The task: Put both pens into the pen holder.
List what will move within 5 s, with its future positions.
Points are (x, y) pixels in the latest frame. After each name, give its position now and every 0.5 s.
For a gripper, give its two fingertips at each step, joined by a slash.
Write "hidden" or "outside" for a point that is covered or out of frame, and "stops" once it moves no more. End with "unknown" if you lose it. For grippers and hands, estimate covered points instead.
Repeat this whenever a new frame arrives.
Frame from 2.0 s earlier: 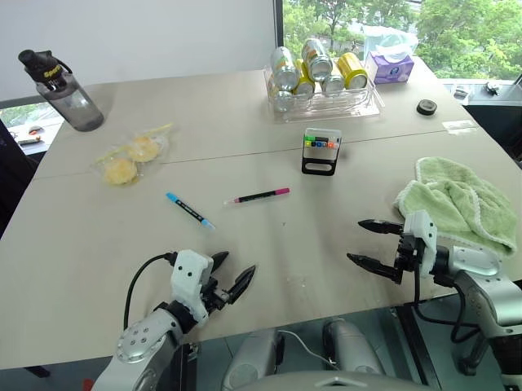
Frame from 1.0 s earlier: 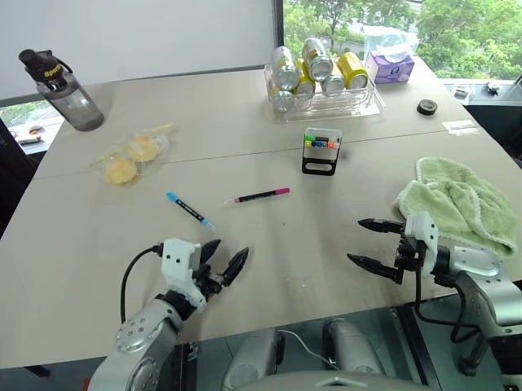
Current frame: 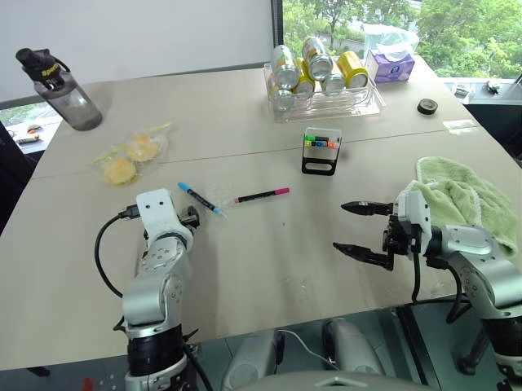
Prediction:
blue-capped pen: (202, 200) (206, 198) hidden hidden hidden (306, 189) (307, 167) (312, 113) (307, 130) (316, 149) (318, 152)
left gripper: (160, 215)/(192, 209) (182, 189)/(213, 181) (189, 197)/(212, 190) (189, 206)/(197, 203) (217, 204)/(224, 203) (279, 192)/(285, 195) (295, 181)/(306, 189) (267, 167)/(293, 183) (261, 164)/(290, 182) (258, 163)/(288, 181) (255, 164)/(285, 182)
right gripper: (340, 206)/(333, 244) (342, 205)/(333, 242) (345, 205)/(334, 241) (346, 206)/(335, 242) (329, 194)/(321, 219) (305, 178)/(300, 188) (299, 147)/(293, 152) (303, 92)/(295, 100) (295, 103)/(287, 115) (307, 99)/(286, 128) (312, 94)/(285, 134)

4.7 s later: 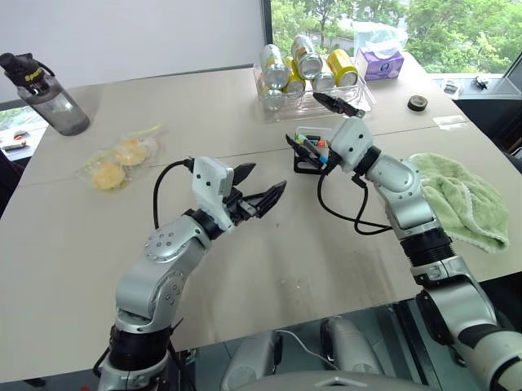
pink-capped pen: (251, 197) (251, 197) (251, 197) (252, 198) (256, 197) (280, 185) (314, 173) (325, 144) (319, 107) (296, 126) (299, 137)
left gripper: (256, 163)/(286, 181) (255, 165)/(284, 183) (250, 169)/(278, 187) (239, 183)/(257, 200) (247, 199)/(251, 213) (269, 194)/(272, 199) (302, 194)/(304, 198) (299, 192)/(308, 202) (268, 175)/(289, 193) (251, 159)/(274, 178) (248, 159)/(272, 178)
right gripper: (312, 94)/(285, 134) (312, 95)/(285, 134) (320, 113)/(296, 152) (355, 184)/(342, 219) (358, 191)/(344, 224) (339, 177)/(325, 199) (316, 162)/(308, 167) (313, 126)/(307, 131) (306, 83)/(298, 92) (281, 101)/(275, 110) (282, 102)/(274, 116)

